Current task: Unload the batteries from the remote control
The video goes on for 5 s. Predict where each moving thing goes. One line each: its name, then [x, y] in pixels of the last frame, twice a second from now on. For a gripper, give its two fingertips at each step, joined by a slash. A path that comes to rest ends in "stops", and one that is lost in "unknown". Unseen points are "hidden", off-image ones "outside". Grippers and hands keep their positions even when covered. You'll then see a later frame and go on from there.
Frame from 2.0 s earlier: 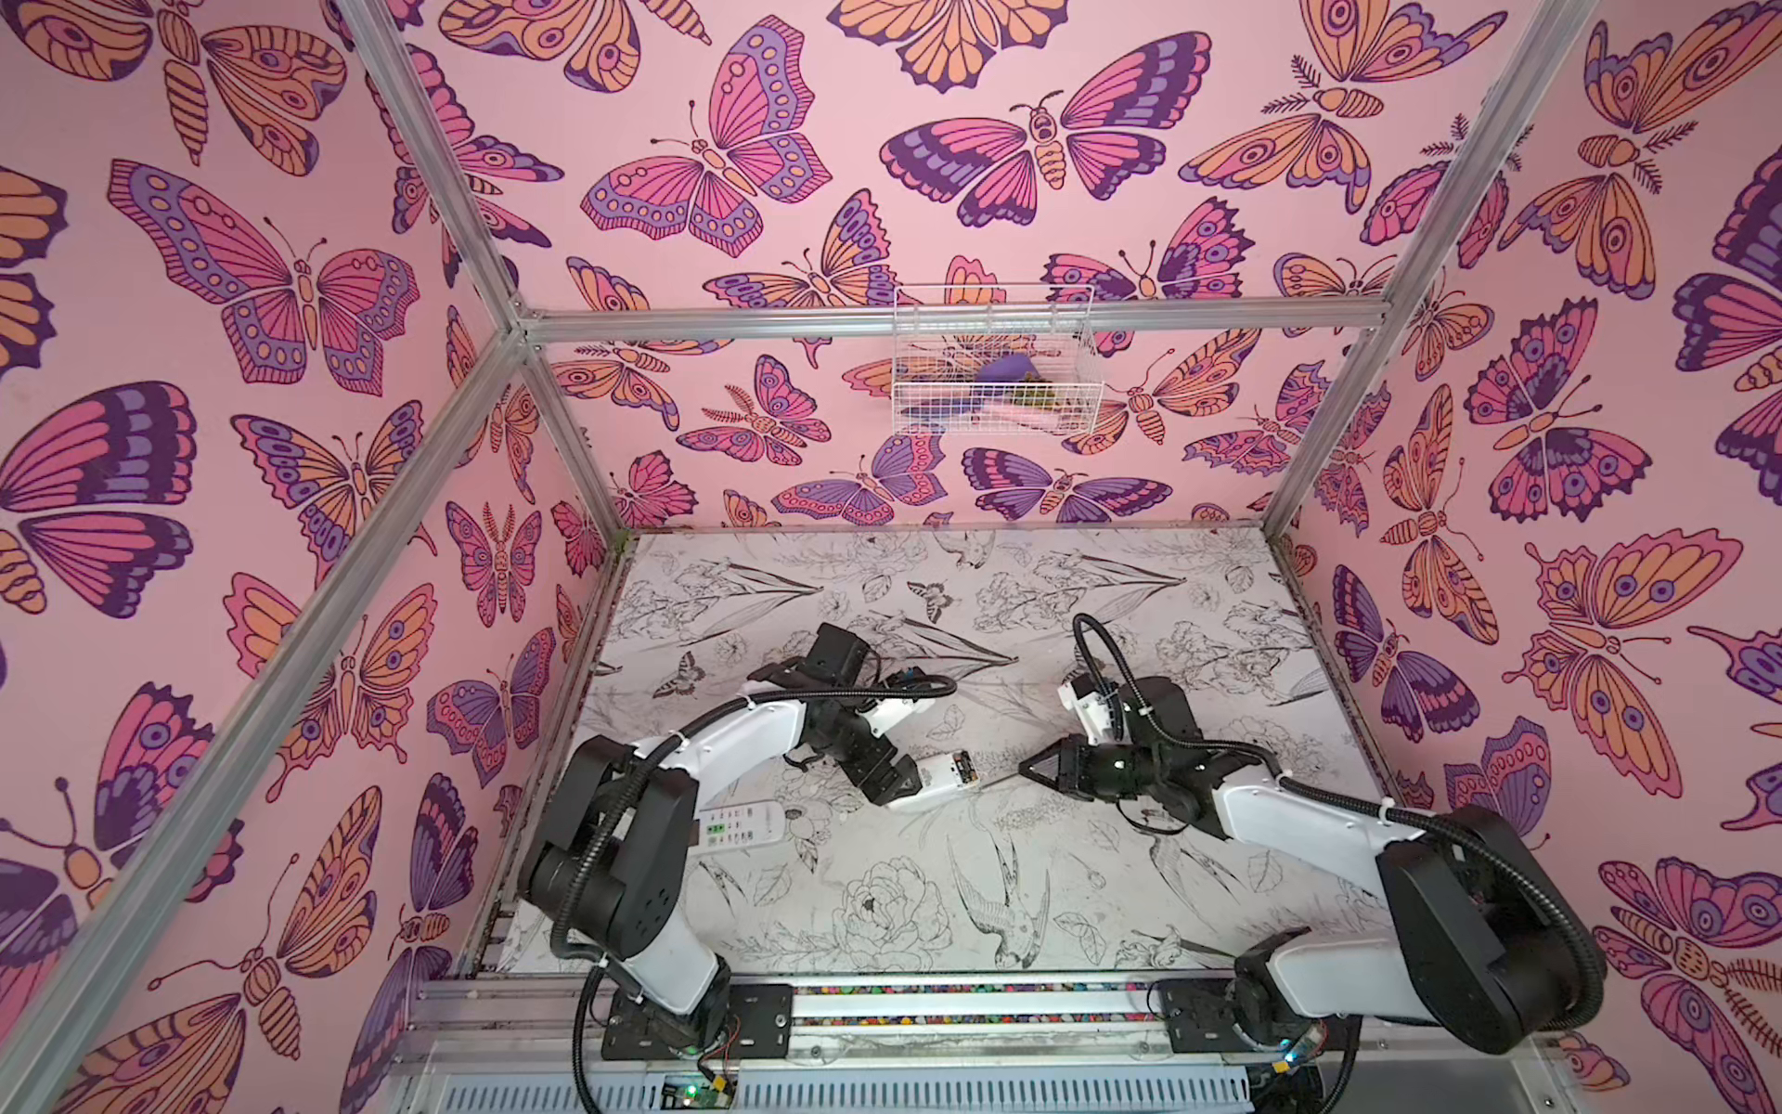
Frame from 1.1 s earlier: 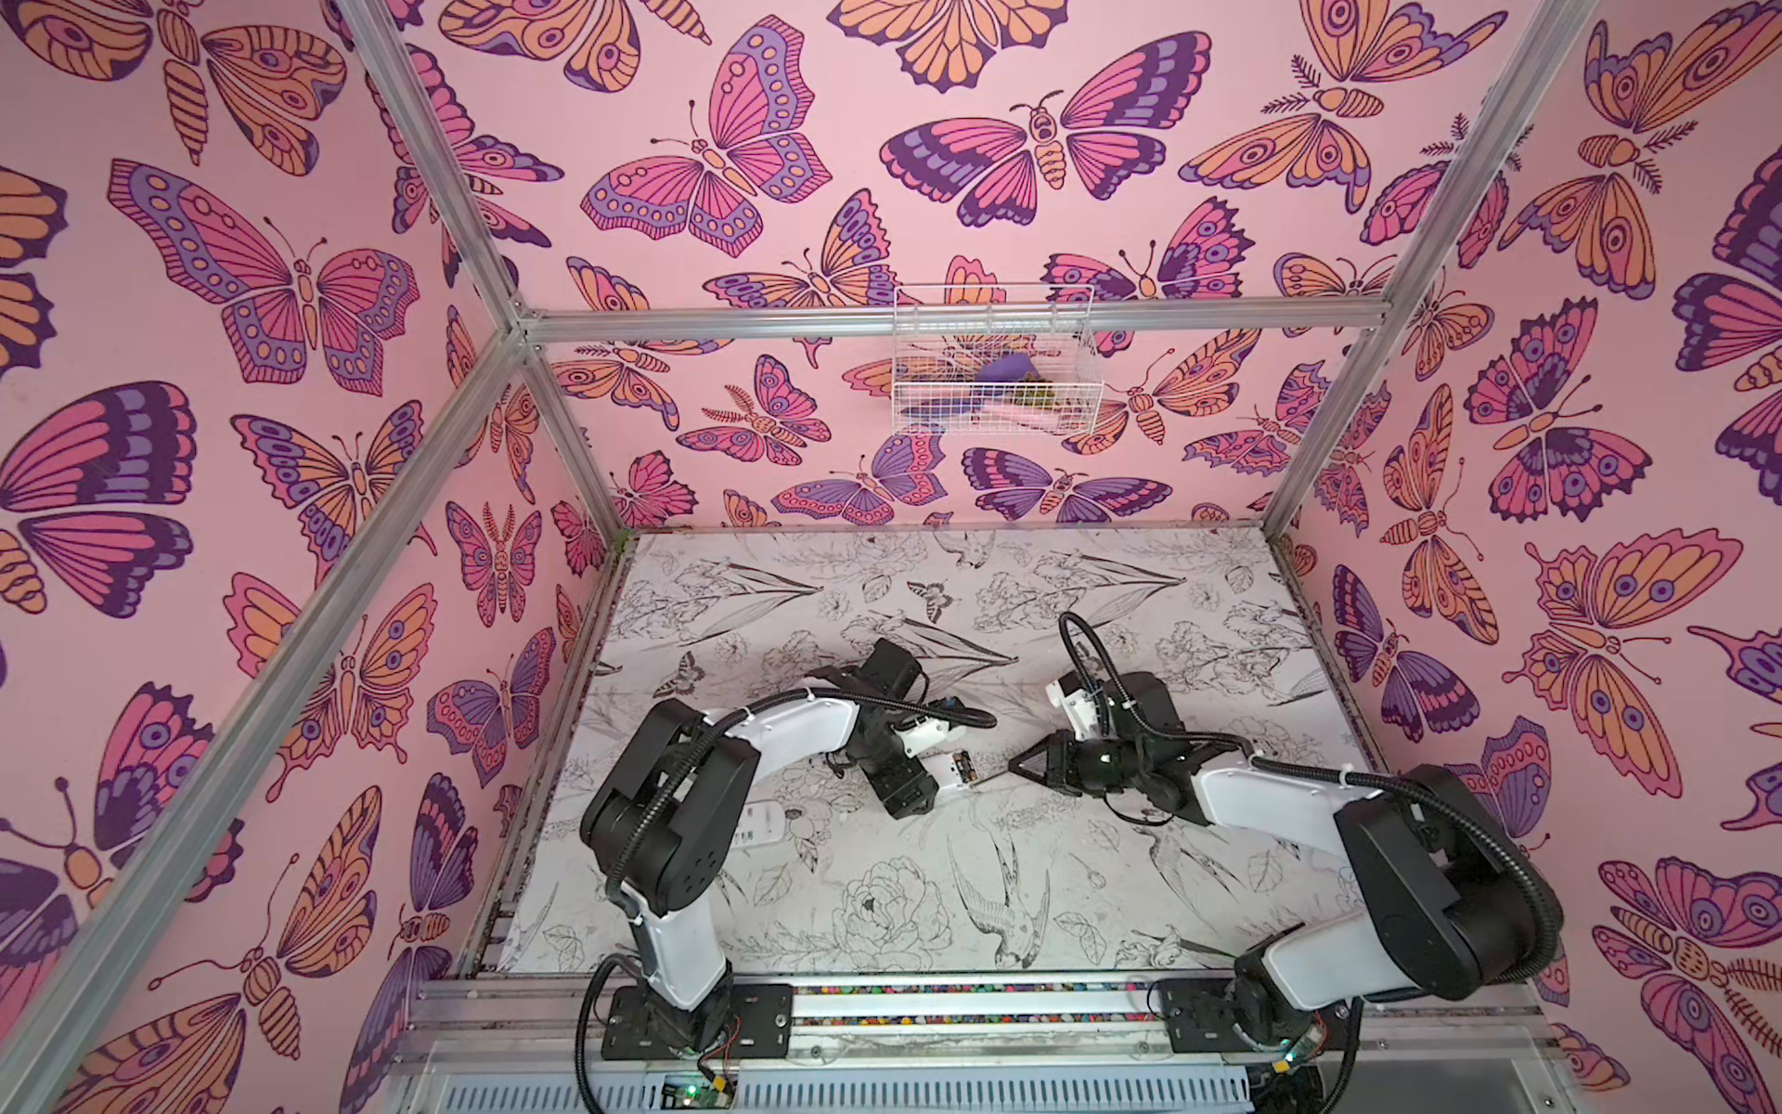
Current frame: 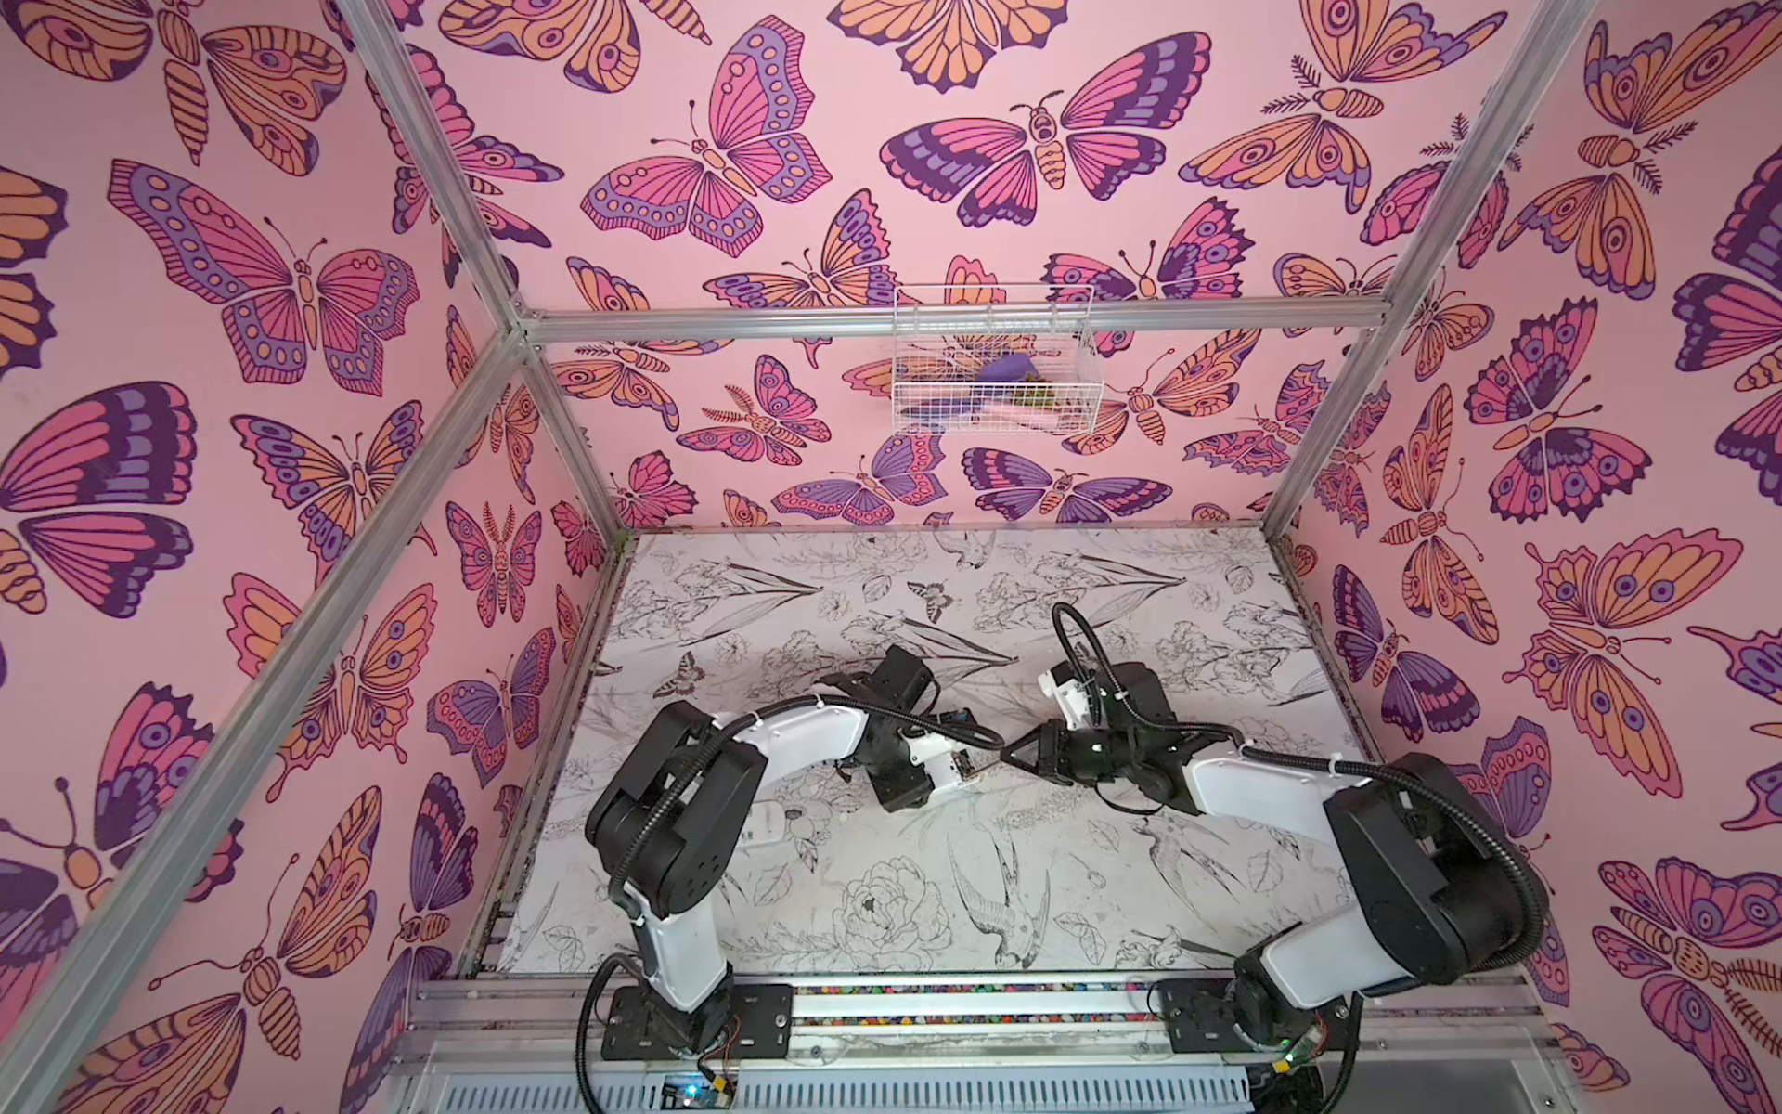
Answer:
clear-handled screwdriver: [1011, 760] [1016, 755] [1049, 742] [1086, 732] [1093, 735] [1089, 735] [1068, 751] [1040, 768] [1014, 769] [994, 755] [963, 741]
small black battery: [966, 766] [969, 763] [1000, 757] [1029, 751] [1033, 749] [1033, 749] [1033, 749] [1033, 749] [1033, 749] hidden hidden
small black battery: [958, 769] [961, 769] [964, 770] [966, 771] [966, 771] [966, 771] [966, 771] [966, 771] [961, 766] [943, 756] [909, 765]
left gripper: [899, 810]/[930, 794] [899, 810]/[930, 794] [901, 814]/[932, 797] [902, 816]/[933, 799] [902, 818]/[933, 802] [904, 823]/[937, 807] [902, 807]/[934, 787] [886, 780]/[916, 754] [858, 756]/[885, 721] [841, 746]/[869, 710] [841, 746]/[869, 710]
right gripper: [1000, 755]/[1005, 766] [1008, 749]/[1013, 760] [1042, 735]/[1047, 746] [1080, 724]/[1086, 735] [1085, 729]/[1090, 740] [1081, 727]/[1086, 739] [1064, 743]/[1070, 754] [1037, 760]/[1043, 771] [1007, 762]/[1013, 773] [988, 746]/[993, 758] [956, 733]/[961, 744]

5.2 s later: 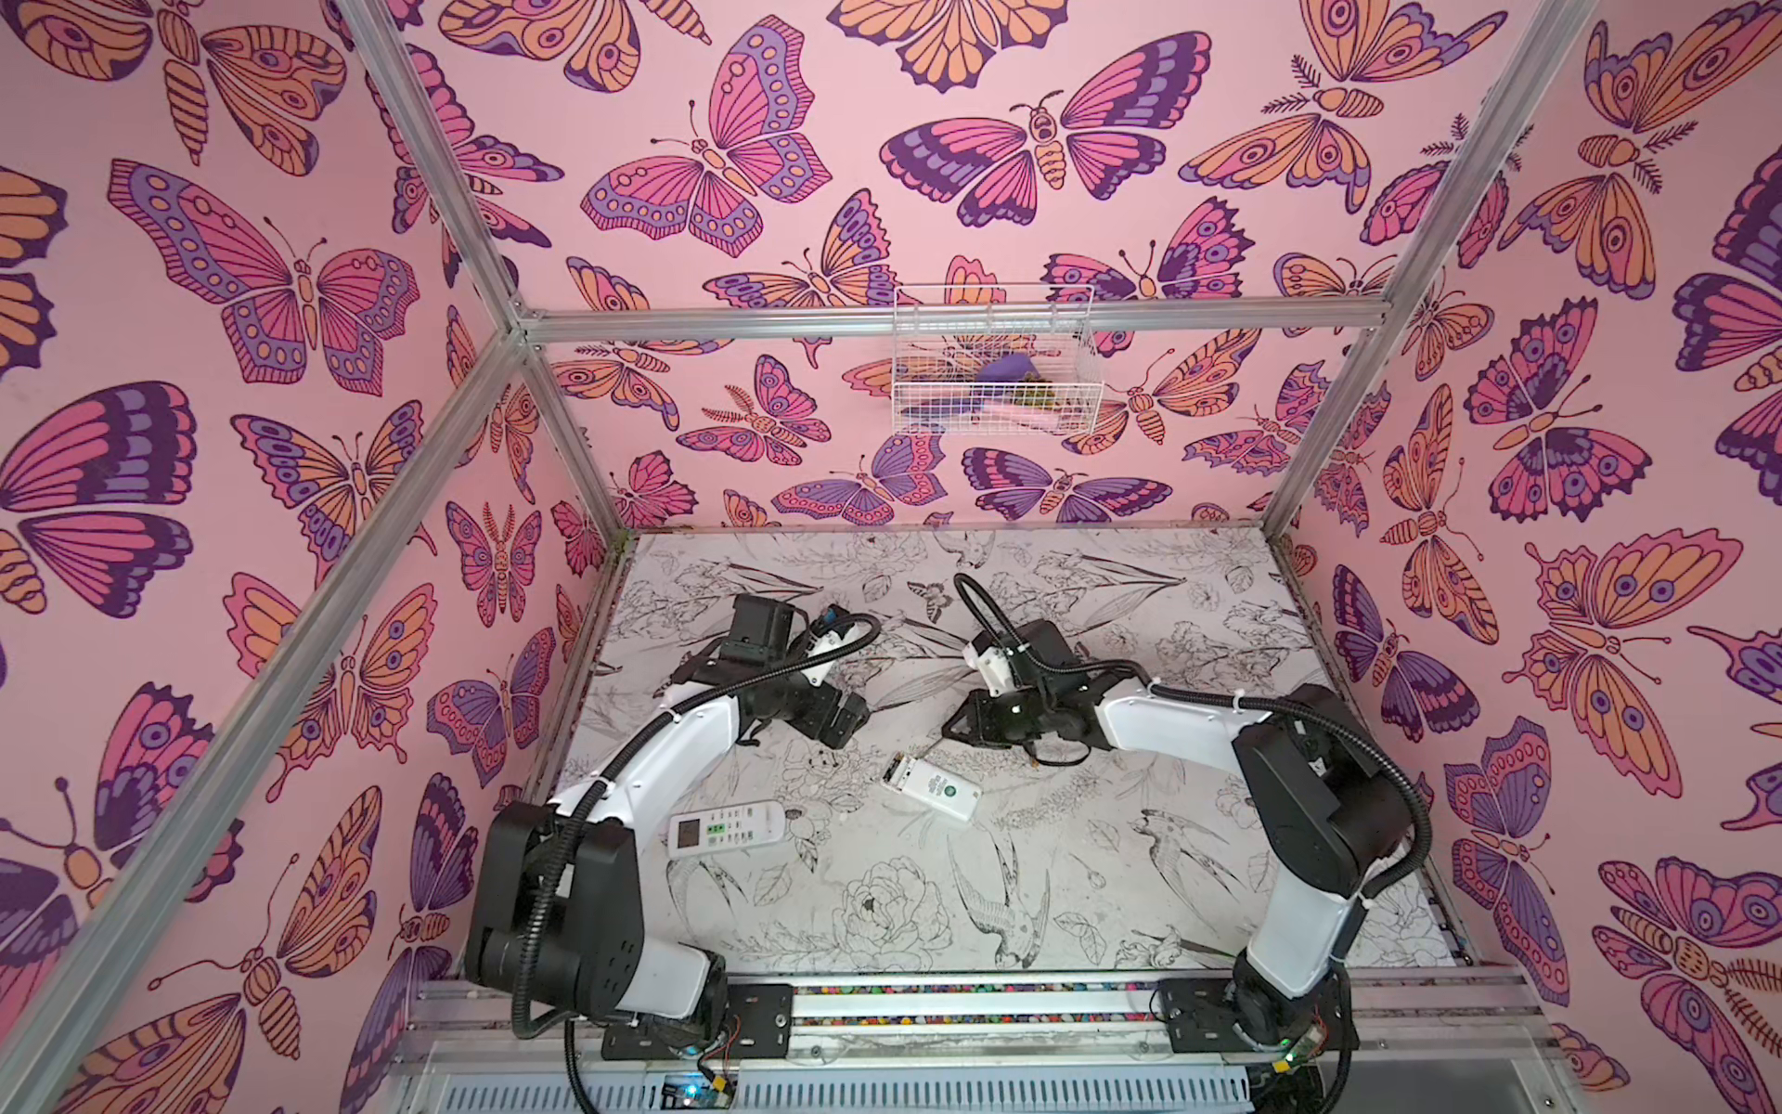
clear-handled screwdriver: [949, 735] [941, 744] [958, 763] [954, 767] [949, 769] [945, 769] [943, 769] [942, 769] [943, 769] [963, 763] [1017, 749]
small black battery: [894, 769] [891, 794] [894, 797] hidden hidden hidden hidden hidden hidden hidden [855, 797]
left gripper: [841, 746]/[869, 710] [852, 774]/[888, 744] [866, 816]/[899, 797] [868, 833]/[904, 815] [869, 831]/[905, 816] [867, 826]/[904, 812] [866, 824]/[902, 810] [866, 827]/[902, 812] [866, 831]/[902, 815] [870, 832]/[906, 816] [892, 830]/[928, 813]
right gripper: [941, 727]/[947, 738] [933, 735]/[938, 746] [952, 758]/[958, 769] [946, 762]/[952, 773] [940, 763]/[946, 774] [937, 763]/[943, 774] [934, 763]/[940, 774] [933, 763]/[939, 774] [935, 763]/[941, 774] [955, 757]/[961, 768] [1012, 741]/[1018, 752]

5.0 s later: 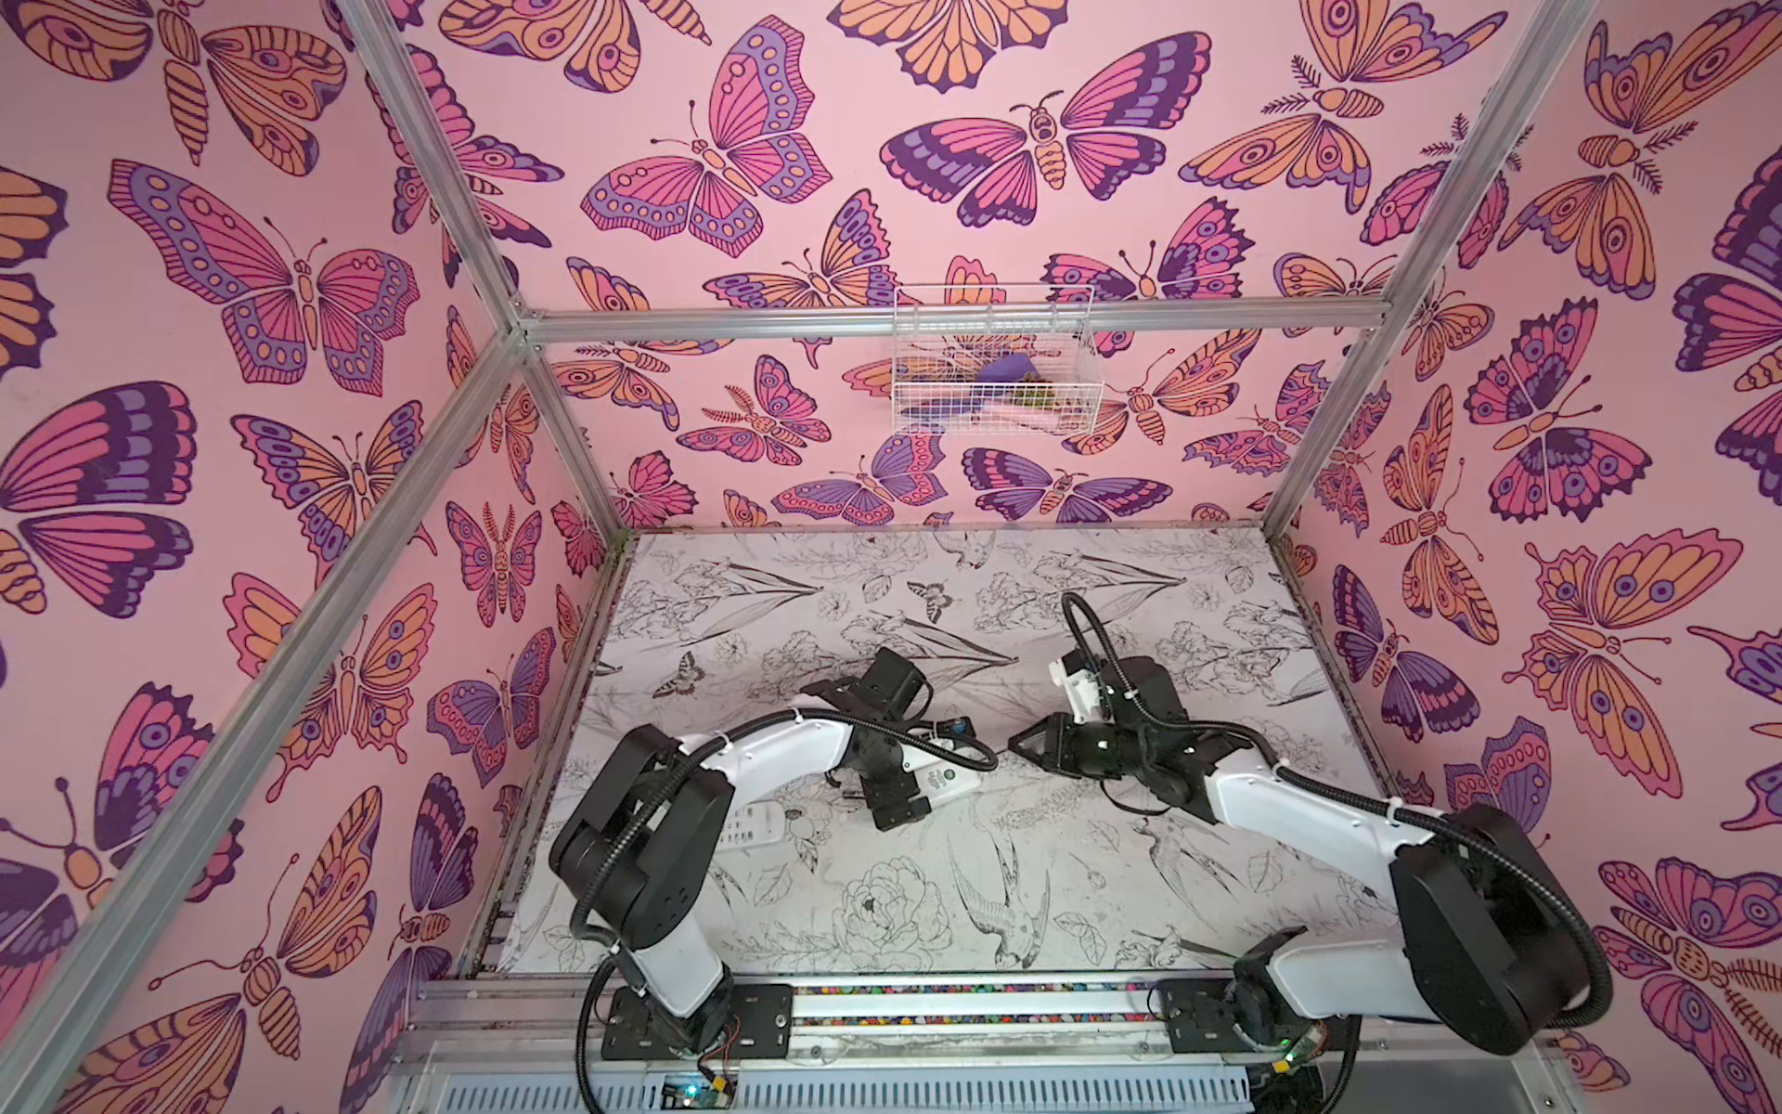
clear-handled screwdriver: [1013, 749] [1065, 756] [1072, 783] [1076, 794] [1078, 794] [1062, 797] stops
small black battery: hidden [1033, 749] [1033, 749] [1033, 749] [1033, 749] [1016, 749] [1001, 750] stops
left gripper: [891, 830]/[927, 813] [906, 829]/[942, 813] [911, 826]/[947, 809] [912, 826]/[948, 809] [906, 827]/[944, 809] [902, 826]/[941, 806] [905, 823]/[943, 804] [911, 821]/[947, 802] [918, 819]/[951, 800] [921, 810]/[952, 790] [924, 805]/[954, 784]
right gripper: [1008, 741]/[1013, 752] [1065, 747]/[1070, 758] [1074, 774]/[1079, 786] [1081, 784]/[1088, 798] [1085, 784]/[1096, 802] [1087, 784]/[1101, 803] [1094, 774]/[1111, 798] [1104, 758]/[1126, 791] [1115, 741]/[1141, 784] stops

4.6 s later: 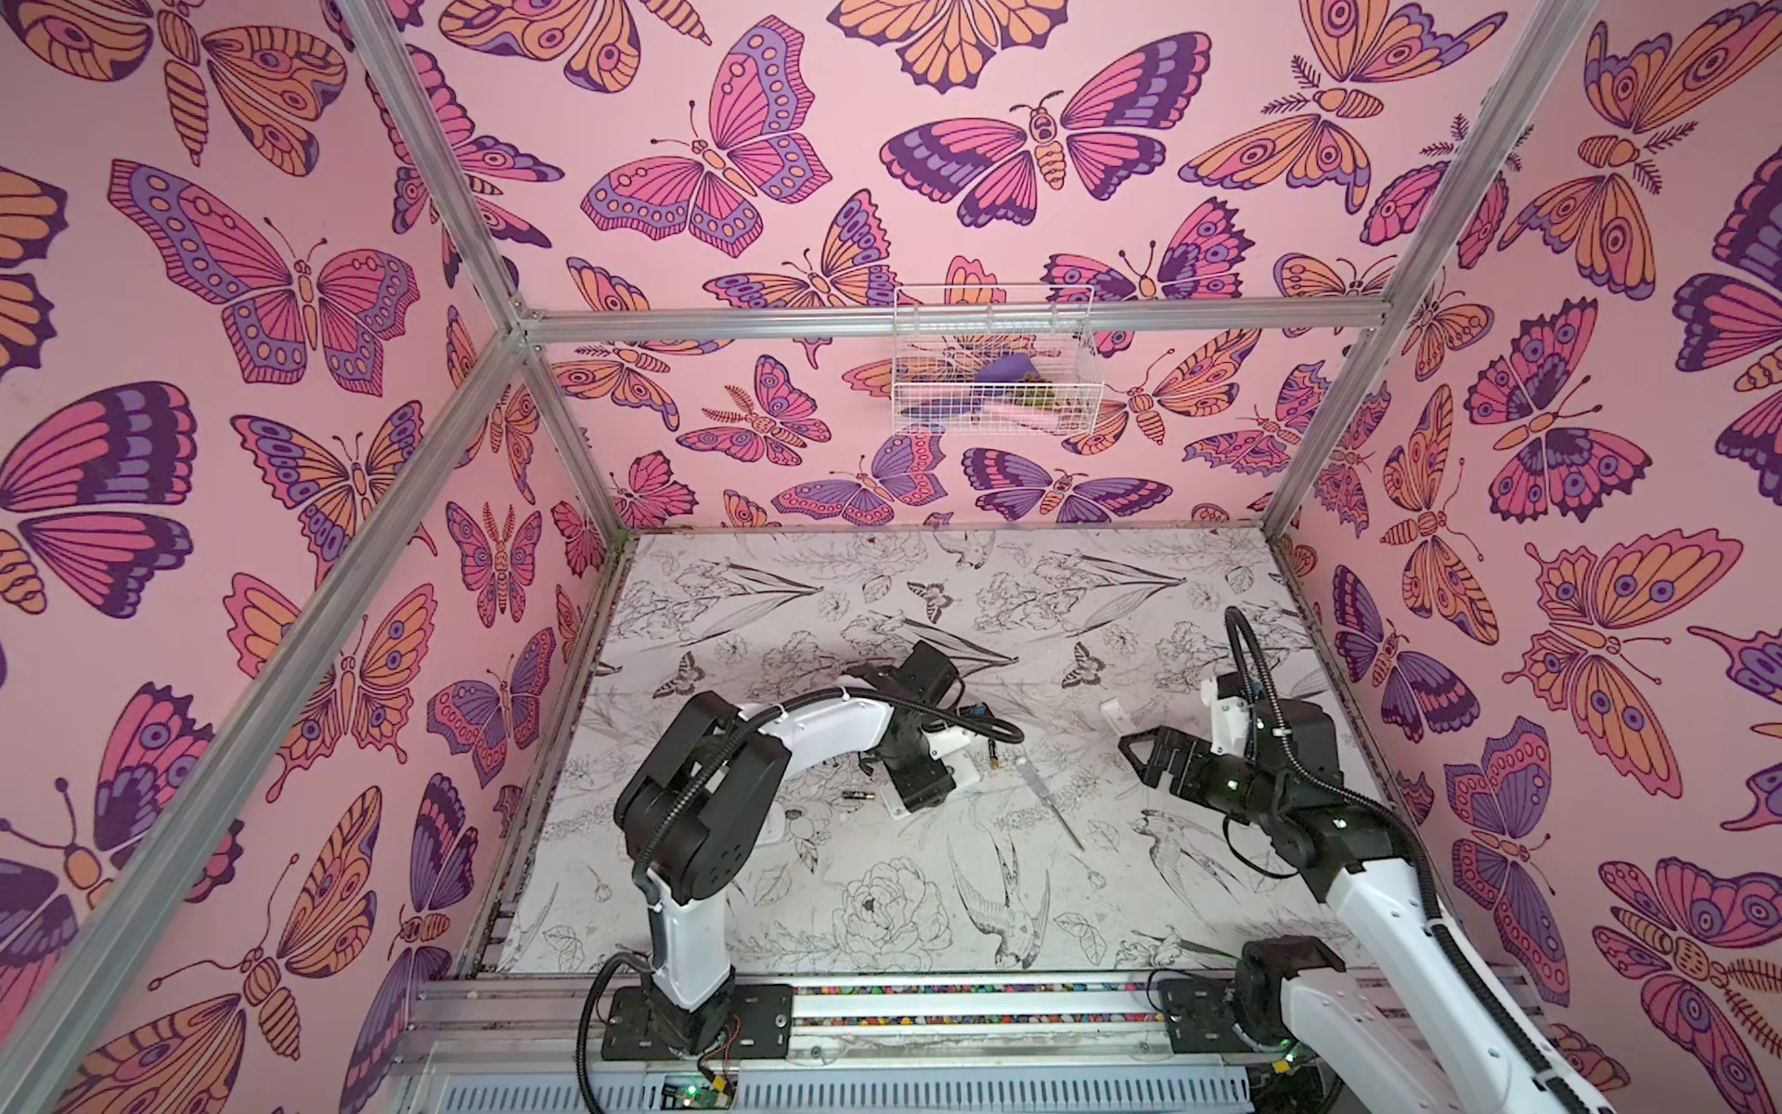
white remote with green sticker: [938, 777] [936, 774] [916, 752] [861, 701] [803, 686] [781, 692] [774, 709] stops
left gripper: [922, 808]/[952, 788] [925, 805]/[955, 783] [910, 780]/[936, 755] [859, 733]/[880, 702] [810, 717]/[823, 681] [790, 714]/[801, 678] [789, 720]/[797, 683] [792, 726]/[801, 687] [796, 727]/[809, 688] [791, 753]/[811, 715] [761, 821]/[799, 793]
right gripper: [1119, 738]/[1147, 785] [1122, 741]/[1150, 788] [1125, 732]/[1153, 783] [1157, 704]/[1178, 765] [1196, 709]/[1205, 779] [1207, 739]/[1210, 811] [1200, 741]/[1205, 813] [1199, 741]/[1203, 813] [1197, 741]/[1202, 813] stops

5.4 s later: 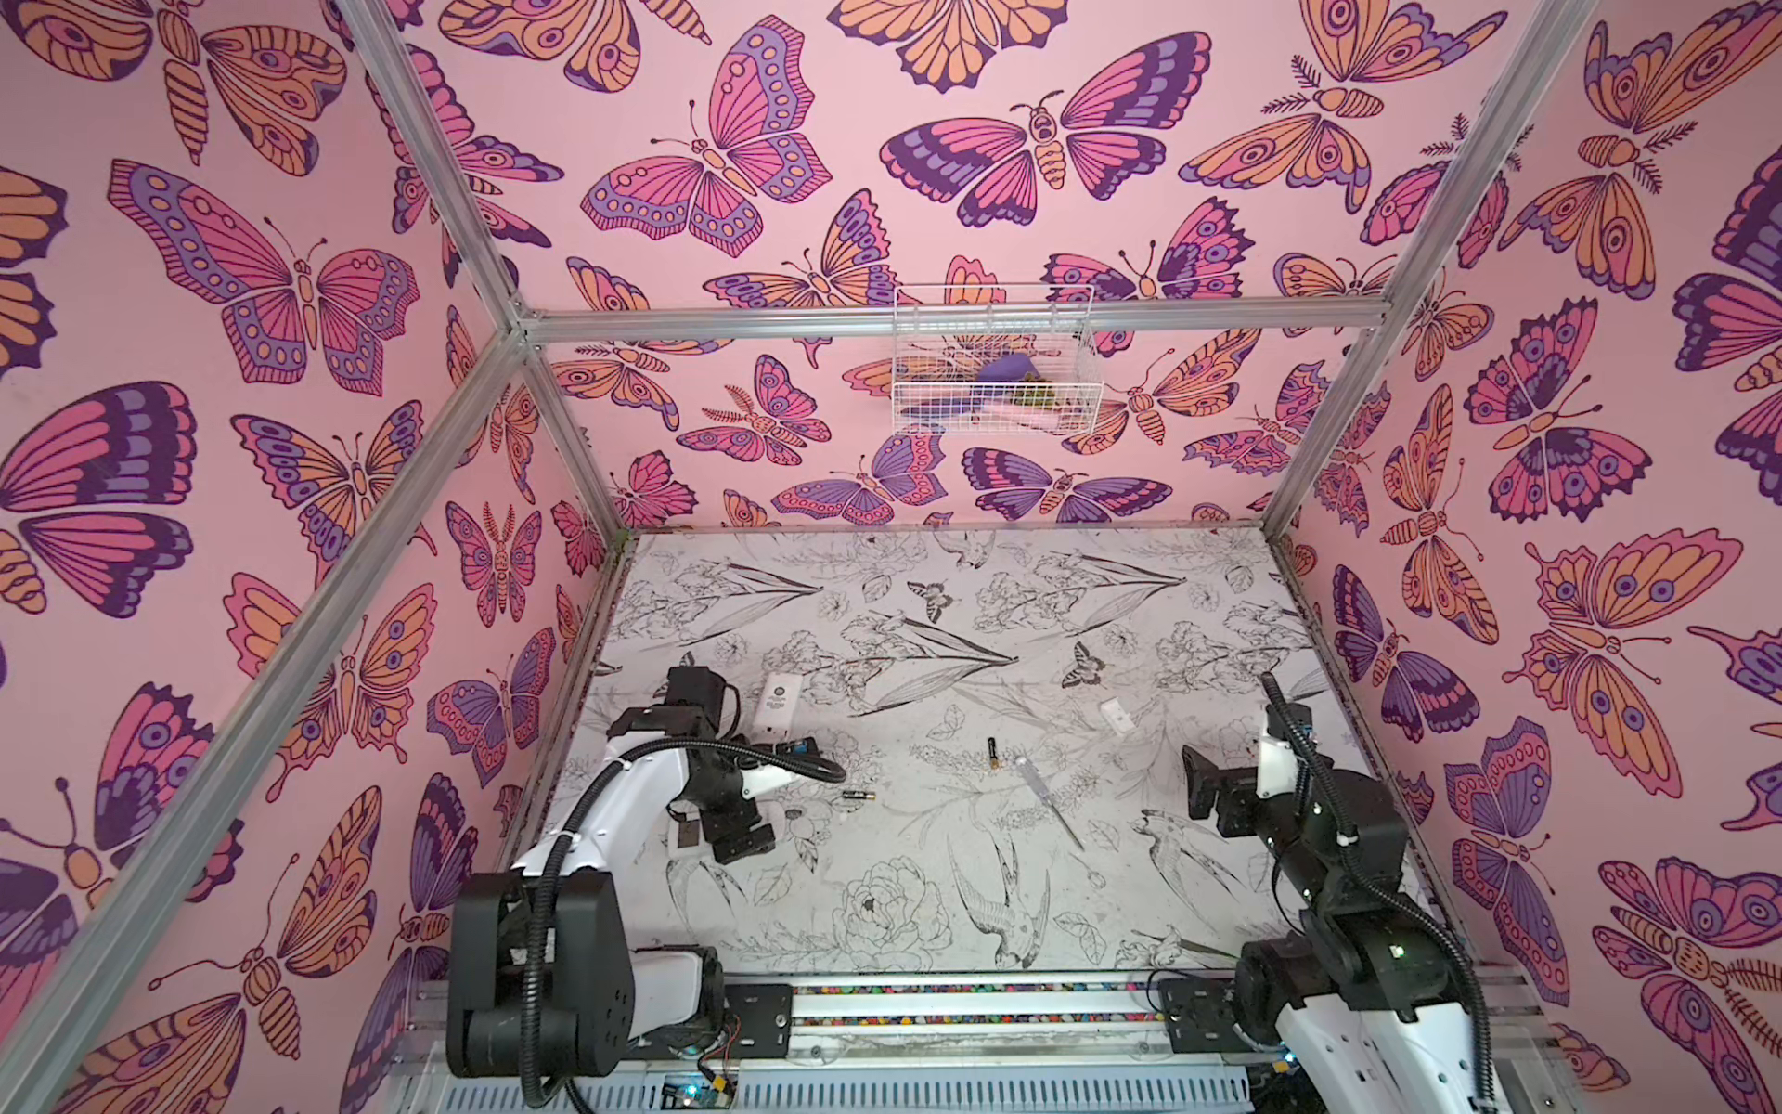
white remote with display: [727, 827] [727, 827] [727, 824] [738, 808] [805, 735] [840, 693] [877, 705] [899, 722] [919, 736] stops
left gripper: [732, 863]/[774, 844] [696, 872]/[738, 858] [691, 852]/[732, 841] [702, 841]/[738, 827] [771, 780]/[805, 758] [817, 742]/[849, 716] [856, 751]/[886, 725] [877, 764]/[908, 742] [897, 776]/[930, 756] [906, 784]/[937, 762] [905, 792]/[943, 768]
right gripper: [1183, 746]/[1192, 819] [1181, 746]/[1192, 819] [1181, 746]/[1192, 819] [1178, 749]/[1189, 822] [1150, 758]/[1178, 830] [1119, 720]/[1113, 813] [1055, 700]/[1045, 798] [989, 701]/[988, 789] [958, 695]/[961, 776] [960, 712]/[962, 763] [963, 720]/[963, 756]

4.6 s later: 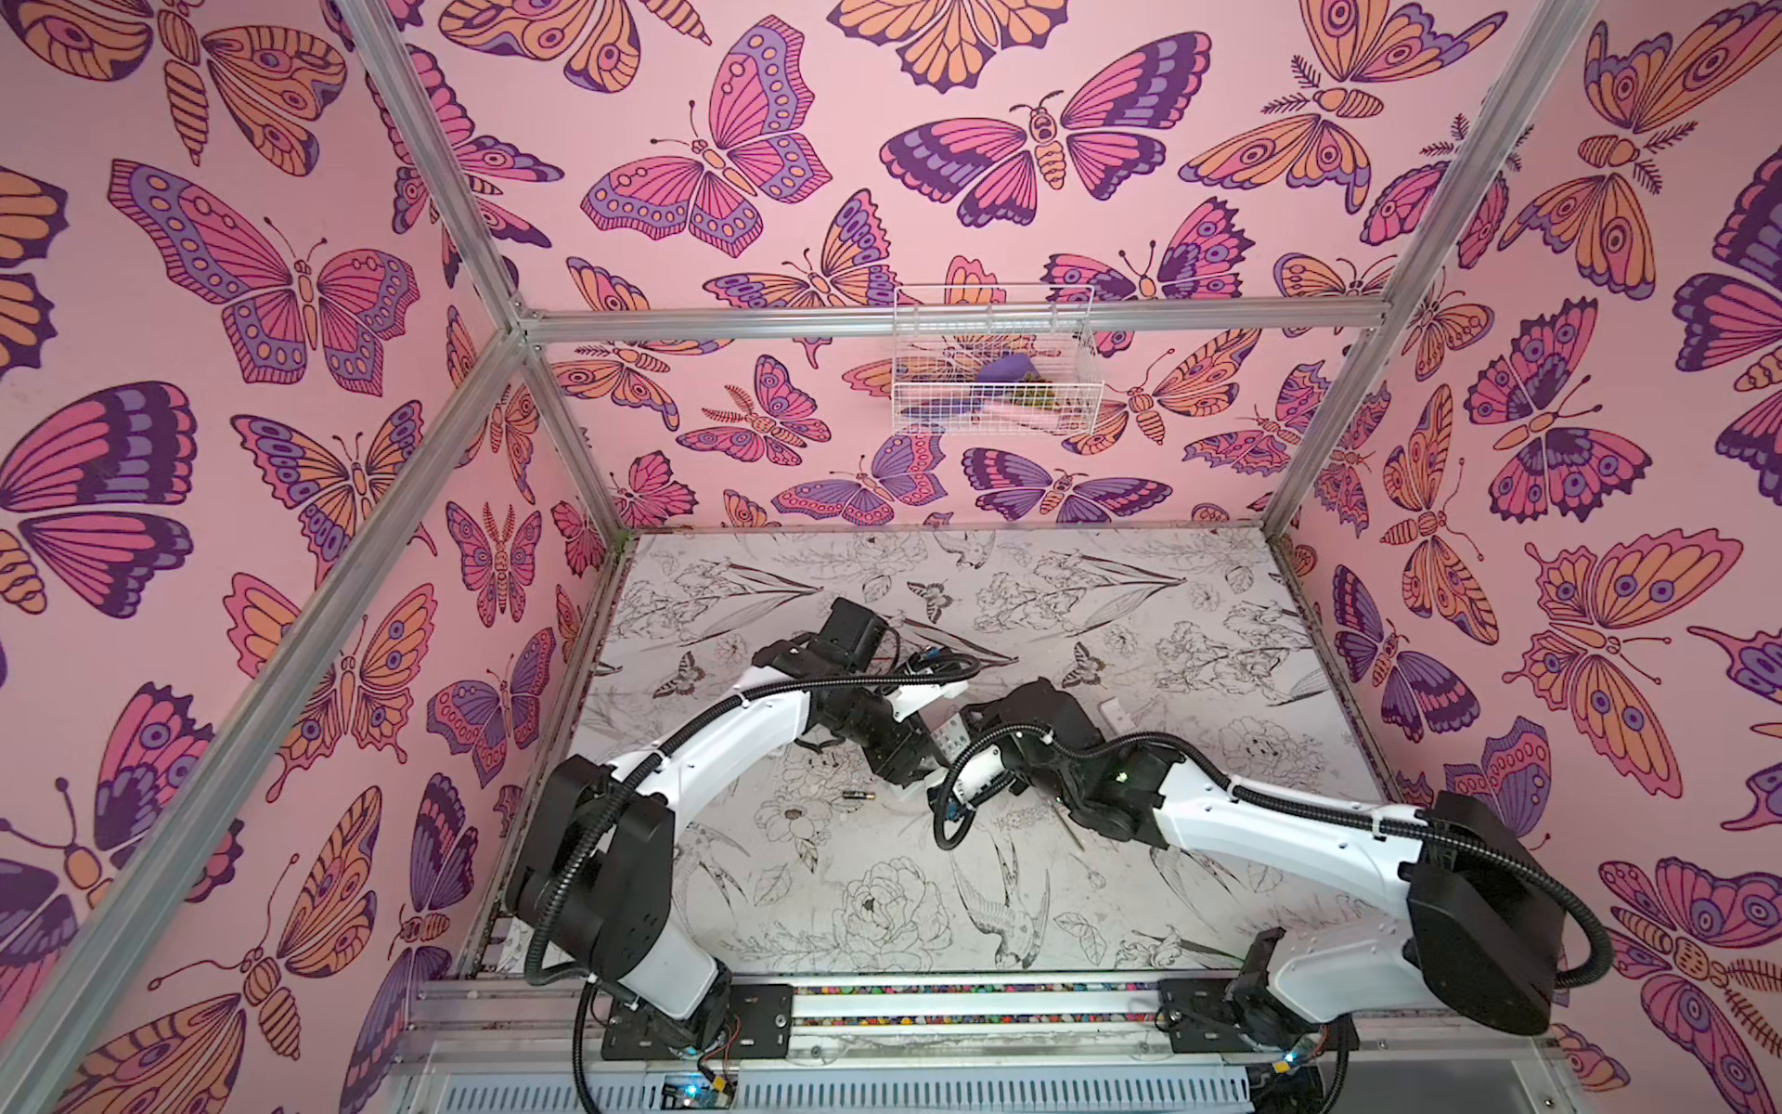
white remote with display: [927, 744] [927, 746] [935, 743] [935, 719] [919, 704] [918, 700] [908, 687] [878, 672] [880, 664] stops
left gripper: [908, 785]/[938, 763] [905, 794]/[944, 769] [864, 753]/[916, 731] [844, 732]/[899, 713] [846, 727]/[899, 709] [852, 709]/[895, 694] [849, 701]/[883, 683] [836, 698]/[864, 673] [840, 691]/[866, 666] stops
right gripper: [961, 716]/[963, 760] [963, 721]/[963, 755] [965, 721]/[968, 755] [965, 716]/[965, 750] [954, 711]/[935, 739] [952, 710]/[927, 737] [957, 695]/[942, 725] [939, 688]/[963, 736] [926, 673]/[949, 714] [913, 657]/[935, 692] [915, 654]/[935, 686]

